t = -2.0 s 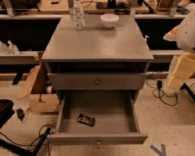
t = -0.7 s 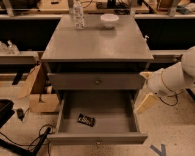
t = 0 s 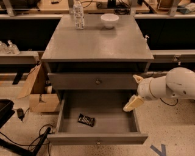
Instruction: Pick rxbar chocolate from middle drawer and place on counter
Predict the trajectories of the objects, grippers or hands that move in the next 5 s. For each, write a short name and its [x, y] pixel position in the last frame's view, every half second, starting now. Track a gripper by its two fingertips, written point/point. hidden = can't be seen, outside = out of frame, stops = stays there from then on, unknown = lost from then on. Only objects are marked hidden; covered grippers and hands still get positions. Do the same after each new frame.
white gripper with yellow fingers: [124, 110]/[133, 76] [121, 113]/[130, 79] [112, 120]/[120, 89] [106, 122]/[115, 93] [100, 124]/[110, 98] [94, 127]/[104, 102] [87, 130]/[98, 106] [84, 131]/[95, 108] [83, 132]/[94, 108] stops

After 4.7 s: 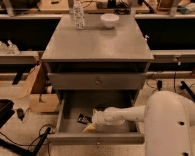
black rxbar chocolate bar: [86, 120] [86, 120] [87, 120] [87, 119] [87, 118] [88, 118] [90, 118] [93, 115] [100, 107] [102, 94] [104, 82]
white gripper with yellow fingers: [83, 132]/[93, 109] [83, 131]/[93, 109] [83, 129]/[92, 110] [84, 125]/[90, 112] [85, 121]/[88, 113] [85, 121]/[88, 114] [87, 121]/[90, 113] [91, 119]/[94, 110] [97, 111]/[101, 101] [99, 98]/[103, 89] [101, 85]/[106, 76]

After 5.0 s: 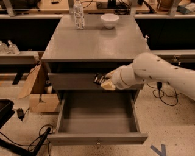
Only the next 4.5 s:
black rxbar chocolate bar: [104, 82] [104, 81] [104, 76] [105, 57] [107, 44] [111, 34] [115, 24] [114, 28] [110, 40] [107, 48]
white gripper with yellow fingers: [101, 85]/[106, 76] [101, 85]/[106, 75] [100, 80]/[105, 70] [100, 61]/[105, 52] [103, 48]/[107, 39] [107, 37]/[111, 29] [111, 27]/[114, 19] [109, 29]/[114, 19] [106, 33]/[116, 16] [104, 35]/[117, 15]

